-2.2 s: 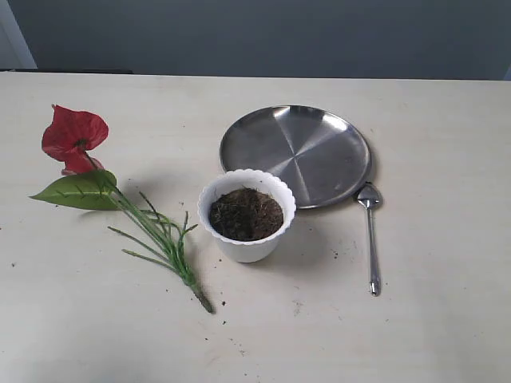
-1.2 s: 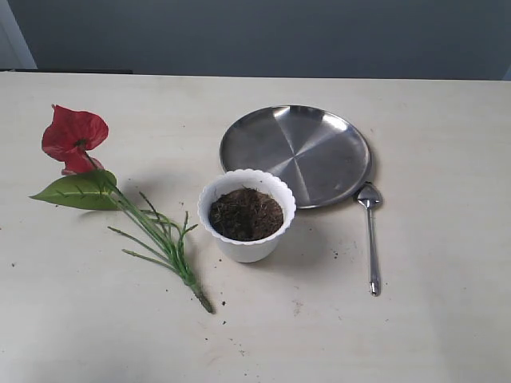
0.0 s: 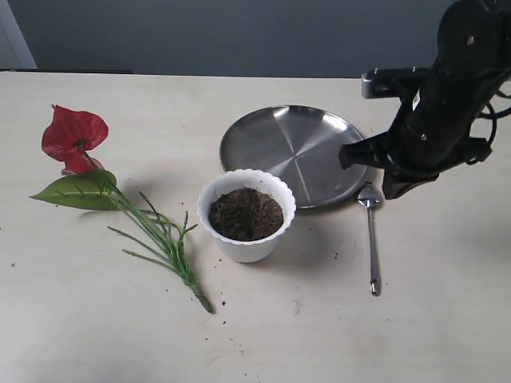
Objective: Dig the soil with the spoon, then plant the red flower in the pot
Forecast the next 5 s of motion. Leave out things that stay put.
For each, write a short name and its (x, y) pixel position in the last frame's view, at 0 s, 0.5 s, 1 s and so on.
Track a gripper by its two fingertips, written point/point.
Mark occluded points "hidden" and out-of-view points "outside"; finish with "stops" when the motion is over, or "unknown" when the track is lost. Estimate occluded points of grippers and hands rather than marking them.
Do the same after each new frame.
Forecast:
metal spoon: (371, 233) (371, 233) (373, 233) (376, 234) (383, 235) (390, 232) (404, 209) (352, 154) (298, 151) (309, 175) (311, 178)
robot's right gripper: (388, 191)/(389, 191) (358, 212)/(384, 211) (360, 236)/(387, 237) (371, 255)/(384, 255) (380, 260)/(385, 260) (397, 240)/(402, 240) (415, 230)/(420, 229) (379, 147)/(381, 142) (324, 165)/(321, 160) (324, 188)/(321, 184) (333, 183)/(330, 179)

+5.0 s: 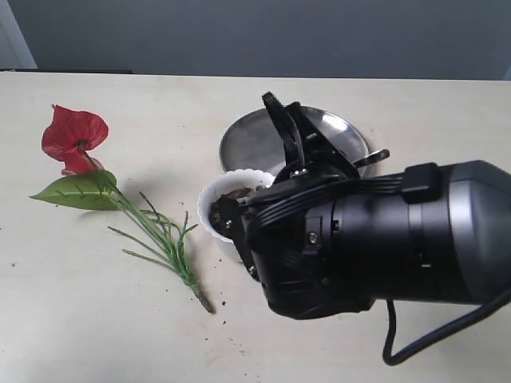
metal spoon: (311, 178) (306, 193) (303, 190) (300, 204) (300, 205) (321, 165) (338, 102) (324, 110) (296, 155) (292, 155) (288, 160)
robot's right gripper: (333, 183)/(330, 179) (326, 198)/(324, 194) (325, 197)/(324, 192) (329, 190)/(328, 185) (321, 214)/(320, 209) (342, 169)/(342, 164) (354, 118)/(358, 114) (309, 132)/(312, 129) (313, 163)/(315, 161) (302, 167)/(313, 158) (296, 130)/(317, 116)

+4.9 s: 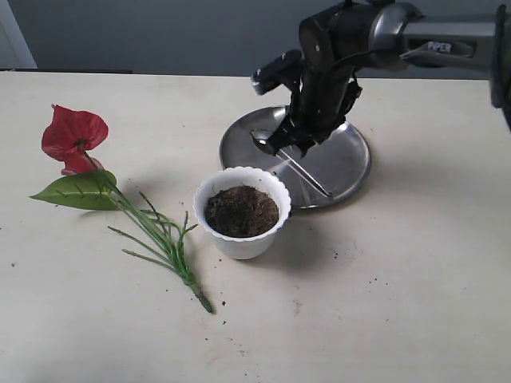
red flower with green stems: (116, 198) (116, 198) (116, 198) (116, 198) (116, 198) (114, 196) (104, 189) (95, 181) (58, 72) (186, 6) (271, 26)
robot's right gripper: (298, 152)/(317, 138) (215, 76)/(239, 66) (136, 212)/(154, 185) (136, 226)/(159, 187) (140, 240)/(162, 202) (133, 237)/(156, 200) (147, 248)/(166, 217) (149, 237)/(155, 229) (38, 81)/(50, 73) outside outside

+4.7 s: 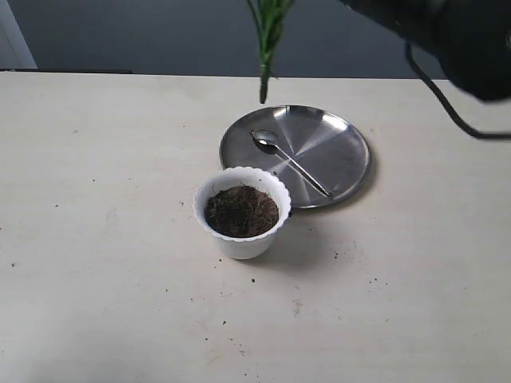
red flower with green stems: (269, 4) (271, 40) (258, 60) (245, 80) (232, 100) (235, 98) (229, 99) (227, 98) (223, 98) (214, 100) (219, 99)
robot's right gripper: outside (253, 38)/(263, 32) (228, 96)/(235, 89) (228, 132)/(235, 125) (214, 150)/(220, 142) (218, 147)/(224, 139) (214, 147)/(220, 139) (213, 153)/(219, 145) (211, 156)/(217, 149) (211, 192)/(227, 172) (214, 188)/(231, 168)

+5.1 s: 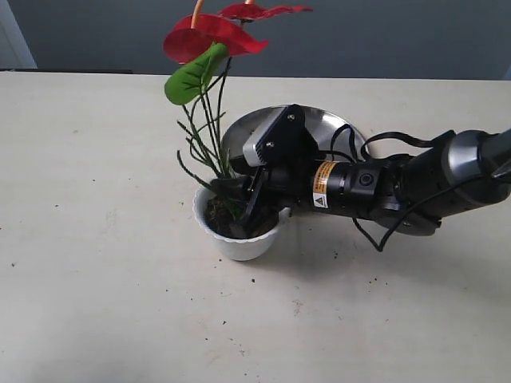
red flower with green stems: (220, 99) (216, 102) (233, 109) (246, 112) (266, 118) (263, 113) (235, 101) stops
robot's right gripper: (214, 188)/(233, 165) (215, 191)/(237, 165) (219, 196)/(240, 169) (221, 192)/(244, 165) (231, 201)/(253, 174) (233, 192)/(256, 164) (238, 190)/(262, 163) (259, 163)/(286, 137) (334, 155)/(343, 150) outside outside

